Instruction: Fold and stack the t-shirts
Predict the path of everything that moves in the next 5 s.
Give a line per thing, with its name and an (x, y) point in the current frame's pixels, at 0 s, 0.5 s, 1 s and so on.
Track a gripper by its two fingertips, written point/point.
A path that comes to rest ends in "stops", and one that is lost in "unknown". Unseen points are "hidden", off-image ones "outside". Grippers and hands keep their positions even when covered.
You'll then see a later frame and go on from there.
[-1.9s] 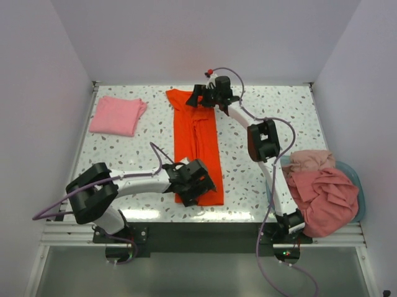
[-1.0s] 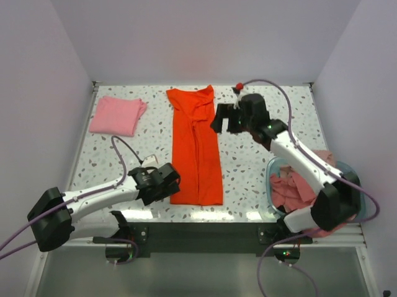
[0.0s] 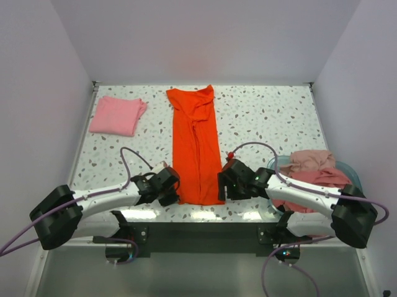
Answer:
orange t-shirt: (196, 147) (196, 147) (195, 154) (194, 141) (194, 135) stops
robot's left gripper: (179, 201)/(179, 201) (178, 202)/(178, 202) (170, 207)/(170, 207) (172, 170)/(172, 170) (172, 141)/(172, 141) (173, 136)/(173, 136) (160, 139)/(178, 130) (138, 172)/(158, 163) (137, 177)/(156, 167) (152, 172)/(171, 164) (165, 167)/(175, 163)
robot's right gripper: (219, 198)/(234, 197) (223, 204)/(223, 204) (222, 203)/(222, 203) (214, 161)/(214, 161) (211, 134)/(211, 134) (211, 129)/(211, 129) (199, 133)/(218, 133) (177, 148)/(195, 145) (177, 124)/(194, 123) (205, 139)/(224, 140) (214, 161)/(223, 163)

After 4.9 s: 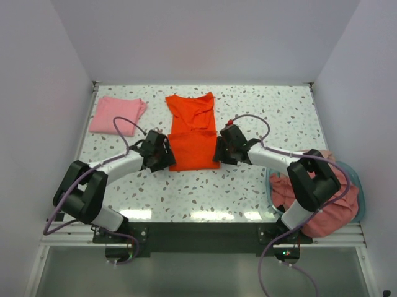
orange t-shirt: (193, 134) (193, 134) (195, 145) (197, 143) (201, 139) (200, 132) (197, 130) (197, 129) (197, 129) (194, 129) (170, 122)
robot's left gripper: (164, 168)/(176, 163) (171, 168)/(174, 167) (176, 179)/(176, 179) (181, 161)/(181, 161) (179, 133)/(179, 133) (174, 120)/(174, 120) (163, 115)/(178, 106) (159, 131)/(176, 124) (169, 135)/(184, 131) (181, 128)/(181, 128) (147, 114)/(147, 114)
robot's right gripper: (214, 160)/(223, 161) (215, 167)/(219, 168) (224, 175)/(224, 175) (230, 162)/(230, 162) (225, 125)/(225, 125) (219, 107)/(219, 107) (208, 104)/(218, 106) (211, 115)/(229, 119) (223, 145)/(242, 148) (232, 147)/(252, 149) (240, 150)/(261, 150)

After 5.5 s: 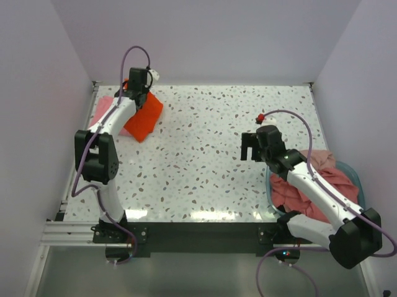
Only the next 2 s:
orange t-shirt: (141, 113) (129, 108) (124, 110) (121, 111) (118, 112)
robot's left gripper: (129, 96)/(129, 96) (115, 91)/(115, 91) (103, 97)/(106, 98) (90, 87)/(112, 91) (159, 129)/(180, 129)

